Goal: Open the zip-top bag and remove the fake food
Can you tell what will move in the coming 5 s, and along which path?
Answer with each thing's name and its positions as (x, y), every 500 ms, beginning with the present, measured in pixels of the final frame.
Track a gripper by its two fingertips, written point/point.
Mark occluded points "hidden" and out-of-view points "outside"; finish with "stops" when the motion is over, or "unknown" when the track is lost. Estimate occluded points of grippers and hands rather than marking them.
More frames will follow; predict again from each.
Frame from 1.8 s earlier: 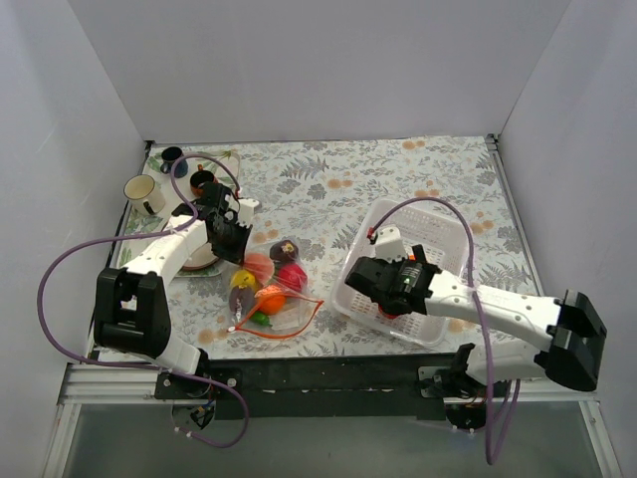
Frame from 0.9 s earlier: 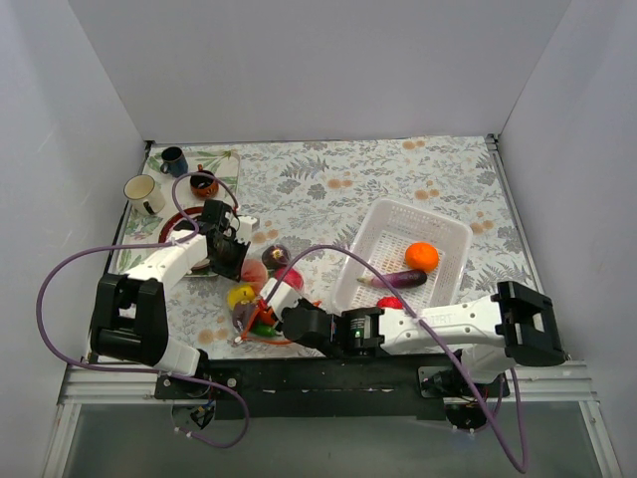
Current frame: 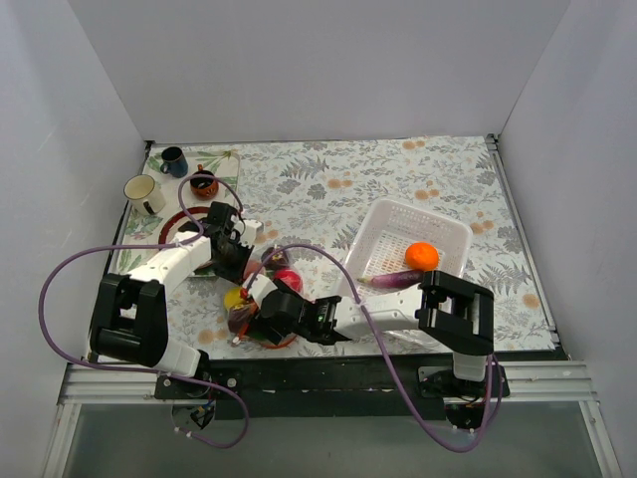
small orange fruit: (266, 310) (265, 312) (277, 311) (357, 258) (363, 299) stops
dark maroon fruit: (241, 320) (244, 320) (242, 319) (243, 319) (245, 319) (245, 318) hidden hidden hidden (270, 308) hidden
green chili pepper: (257, 334) hidden (256, 332) (254, 329) (254, 329) (255, 329) hidden hidden hidden (245, 328) (252, 322)
watermelon slice: (252, 277) (256, 279) (255, 280) (255, 280) (255, 280) (255, 280) (254, 283) (252, 282) (250, 285) (249, 292) (256, 283)
round red fruit: (287, 283) (290, 284) (288, 284) (288, 284) (288, 284) (286, 284) (284, 284) (282, 285) (278, 289) (272, 287) (285, 285)
purple eggplant: (395, 280) (395, 280) (395, 280) hidden hidden (390, 270) (376, 266) (384, 265) (384, 264) (388, 266) hidden
small red tomato: hidden hidden hidden (388, 312) (399, 317) hidden hidden hidden (413, 318) (412, 324) (413, 323)
robot's left gripper: (241, 283)/(243, 284) (244, 285)/(245, 285) (240, 284)/(242, 285) (238, 282)/(239, 282) (239, 281)/(240, 282) (239, 281)/(240, 282) (236, 284)/(238, 285) (236, 283)/(238, 284) (239, 285)/(241, 286) (229, 285)/(230, 286) (236, 271)/(237, 271)
robot's right gripper: (264, 326)/(280, 303) (262, 328)/(279, 301) (274, 330)/(289, 304) (331, 269)/(357, 256) (349, 263)/(383, 252) (293, 302)/(293, 302) (249, 337)/(259, 316) (238, 328)/(251, 303) (231, 328)/(242, 305) (268, 324)/(281, 301) (351, 266)/(377, 259)

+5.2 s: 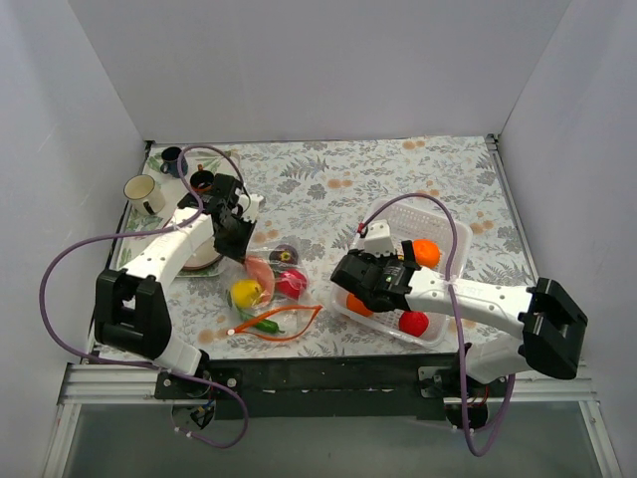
green chili pepper: (255, 320) (267, 323) (269, 323) (265, 322) (260, 319) (260, 310) (282, 296) (339, 289) (393, 298) (405, 282) (405, 282)
yellow pear: (246, 293) (272, 305) (278, 309) (278, 310) hidden (261, 302) hidden (263, 308) (263, 315) (270, 310) (270, 308)
watermelon slice: (259, 278) (254, 278) (253, 284) (250, 286) (247, 287) stops
round red fruit: (291, 284) (288, 280) (285, 277) (283, 276) stops
dark purple plum: (284, 257) (274, 255) (269, 255) (267, 254) stops
robot's left gripper: (243, 261)/(244, 261) (241, 265)/(242, 266) (235, 277)/(236, 277) (236, 277)/(237, 278) stops
robot's right gripper: (374, 269)/(409, 264) (348, 268)/(384, 257) (310, 306)/(310, 306) (277, 328)/(283, 316) (265, 322)/(284, 294) (268, 319)/(274, 310) (285, 312)/(291, 303) (357, 283)/(367, 278) (376, 270)/(413, 262) (301, 305)/(309, 297) (268, 339)/(285, 308)

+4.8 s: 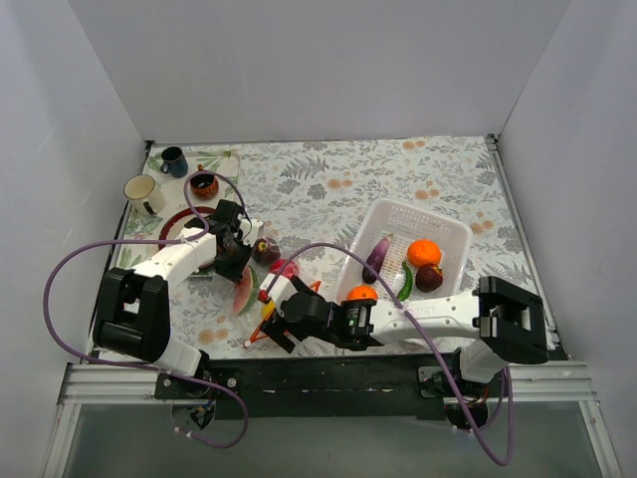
yellow pear: (273, 311) (268, 306) (264, 311) (267, 310) (259, 304) (257, 304) (279, 300) (368, 263) (396, 261) stops
robot's right gripper: (273, 332)/(292, 302) (266, 327)/(284, 298) (263, 330)/(280, 301) (269, 332)/(285, 303) (257, 319)/(276, 292) (254, 326)/(270, 303) (274, 320)/(289, 298) (361, 264)/(387, 260) (368, 267)/(405, 261) (296, 306)/(296, 306) (268, 303)/(271, 299)

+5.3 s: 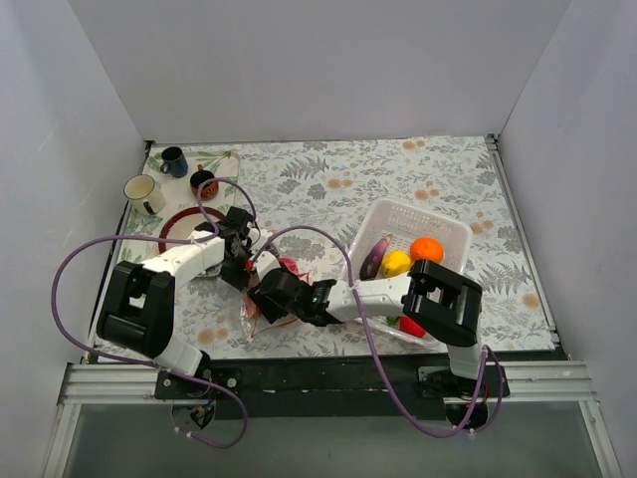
clear zip-top bag with orange zipper: (266, 292) (266, 293) (267, 294) (267, 294) (269, 297) (273, 299) stops
watermelon slice: (251, 299) (255, 301) (259, 303) (259, 304) (264, 304) (273, 304) hidden hidden hidden (279, 304) (281, 304)
robot's right gripper: (263, 306)/(280, 289) (257, 314)/(275, 293) (253, 317)/(271, 295) (248, 310)/(268, 289) (255, 311)/(276, 292) (285, 311)/(305, 293) (269, 329)/(288, 305) (270, 317)/(292, 294) (271, 317)/(290, 299) (290, 311)/(294, 307) (309, 310)/(313, 306)

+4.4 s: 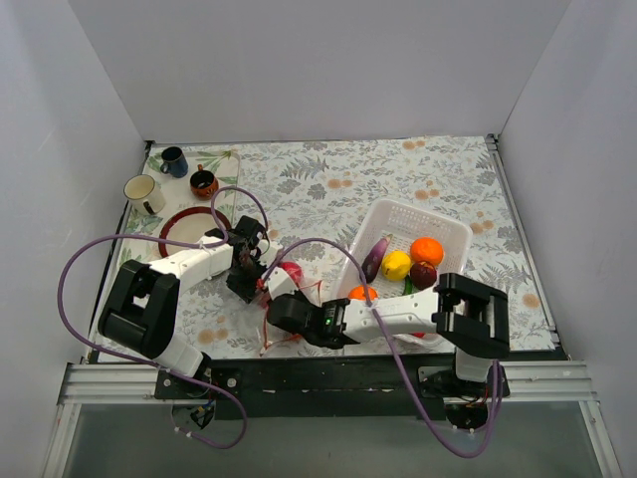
clear zip-top bag with orange zipper: (274, 301) (275, 301) (277, 302) (277, 302) (277, 301) (279, 297) (285, 289) (288, 294) (286, 303) (283, 307) (282, 307)
dark maroon fruit: (422, 276) (424, 275) (425, 274) (426, 273) (426, 273) (426, 273) hidden (434, 273) stops
yellow pear: (396, 265) (398, 264) (399, 264) (399, 264) (399, 264) (399, 263) (399, 262) (402, 252) (401, 250) (399, 256) (400, 256)
watermelon slice: (279, 304) (281, 304) (282, 304) (282, 304) (281, 303) (281, 303) hidden (409, 276) stops
round red fruit: (288, 275) (287, 275) (287, 276) (288, 276) (286, 277) (289, 277) (298, 274) (300, 287) (300, 297) (302, 301) (301, 303)
dark purple plum: (269, 265) (269, 265) (269, 265) (269, 265) (269, 265) (274, 261) (285, 250) (288, 259) (290, 269) (293, 273) (293, 275)
robot's left gripper: (249, 301)/(250, 302) (249, 301)/(250, 302) (249, 301)/(250, 302) (249, 301)/(250, 302) (248, 301)/(250, 302) (248, 301)/(249, 302) (258, 281)/(259, 282) (259, 271)/(260, 272) (244, 278)/(258, 287) (260, 242)/(278, 251) (275, 261)/(282, 263)
robot's right gripper: (285, 311)/(291, 306) (308, 303)/(308, 303) (293, 331)/(317, 305) (283, 331)/(306, 306) (295, 319)/(302, 311) (332, 330)/(344, 319) (396, 290)/(414, 288) (395, 279)/(435, 277) (345, 312)/(364, 301) (320, 322)/(330, 315) (308, 326)/(331, 305)

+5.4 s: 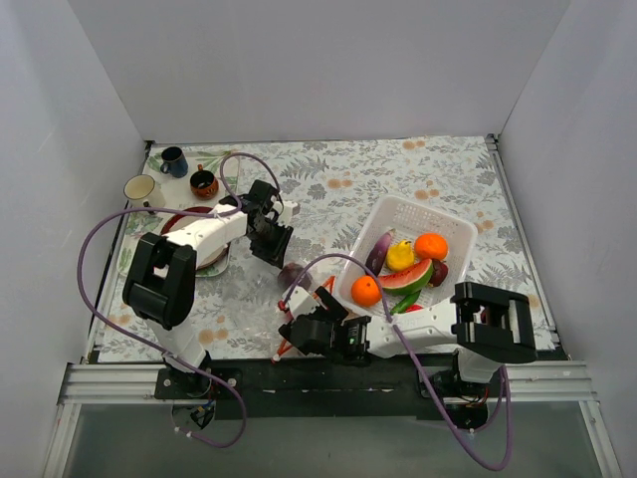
round red fruit: (300, 306) hidden hidden (307, 292) hidden (387, 270) (387, 270) (387, 270) (387, 270) (391, 267) (393, 265)
dark purple plum: (294, 278) (298, 278) (306, 283) (303, 285) (304, 286) (303, 286) (303, 286) (303, 286) hidden hidden hidden
robot's left gripper: (275, 264)/(282, 267) (279, 270)/(284, 272) (281, 288)/(284, 290) (273, 281)/(276, 282) (272, 280)/(275, 281) (272, 280)/(275, 281) (272, 279)/(274, 281) (269, 276)/(274, 278) (278, 257)/(286, 261) (285, 275)/(291, 278) (284, 282)/(288, 285)
robot's right gripper: (299, 329)/(323, 304) (286, 321)/(309, 296) (290, 321)/(307, 302) (299, 306)/(323, 286) (373, 272)/(409, 266) (339, 289)/(339, 289) (303, 305)/(309, 298) (299, 309)/(306, 301) (297, 312)/(308, 300) (296, 311)/(319, 289) (301, 307)/(324, 285)

